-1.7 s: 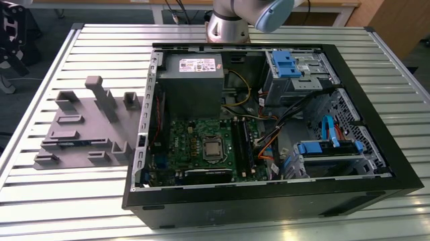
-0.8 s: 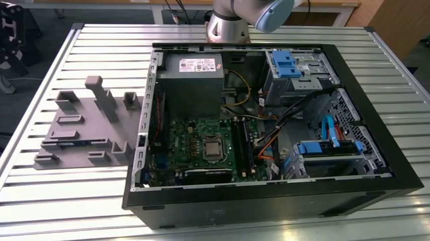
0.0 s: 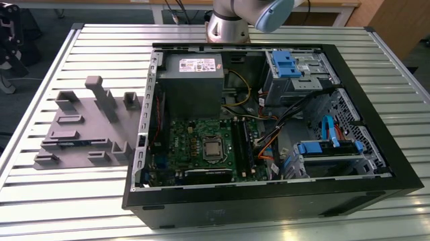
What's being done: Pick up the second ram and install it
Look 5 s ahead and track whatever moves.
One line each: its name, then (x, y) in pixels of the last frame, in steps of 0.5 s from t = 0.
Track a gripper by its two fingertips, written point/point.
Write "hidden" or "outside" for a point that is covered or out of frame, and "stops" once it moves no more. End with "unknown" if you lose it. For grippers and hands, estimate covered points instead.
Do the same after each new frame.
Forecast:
gripper: (21, 76)/(20, 76) (21, 76)/(20, 76) (20, 77)/(20, 77) (20, 77)/(20, 77) (20, 77)/(20, 77) (20, 77)/(20, 77) (23, 71)/(17, 83) (25, 69)/(15, 87) (28, 72)/(18, 90) stops

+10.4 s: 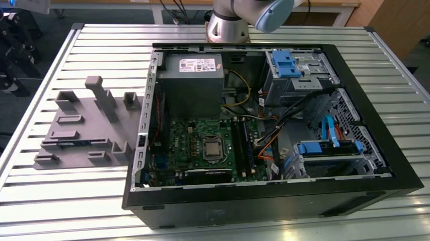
gripper: (35, 79)/(24, 97) (35, 79)/(25, 97) (36, 80)/(26, 98) (36, 81)/(26, 99) (37, 82)/(27, 100) (38, 83)/(28, 101) (39, 84)/(29, 101) (39, 85)/(30, 102) (40, 86)/(31, 103) (42, 88)/(33, 105) (44, 90)/(35, 107)

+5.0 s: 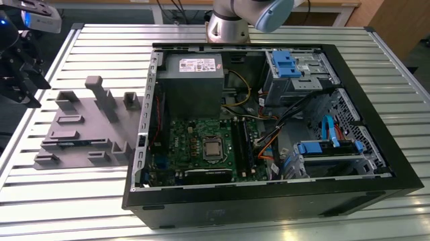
gripper: (44, 90)/(35, 107) (45, 92)/(36, 109) (46, 93)/(38, 110) (47, 96)/(40, 110) (48, 97)/(41, 111) (49, 98)/(42, 112) (49, 101)/(43, 115) (50, 102)/(44, 116) (51, 104)/(44, 118) stops

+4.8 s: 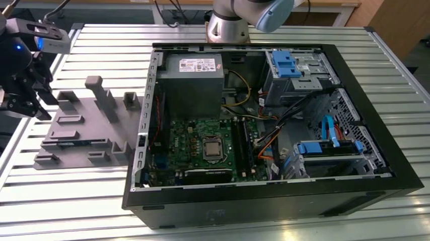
gripper: (52, 106)/(46, 120) (53, 107)/(47, 121) (54, 108)/(47, 122) (54, 109)/(48, 123) (55, 110)/(48, 124) (55, 112)/(49, 126) (56, 113)/(50, 127) (57, 115)/(51, 129) (58, 117)/(52, 131) (59, 118)/(53, 132) (60, 120)/(54, 134)

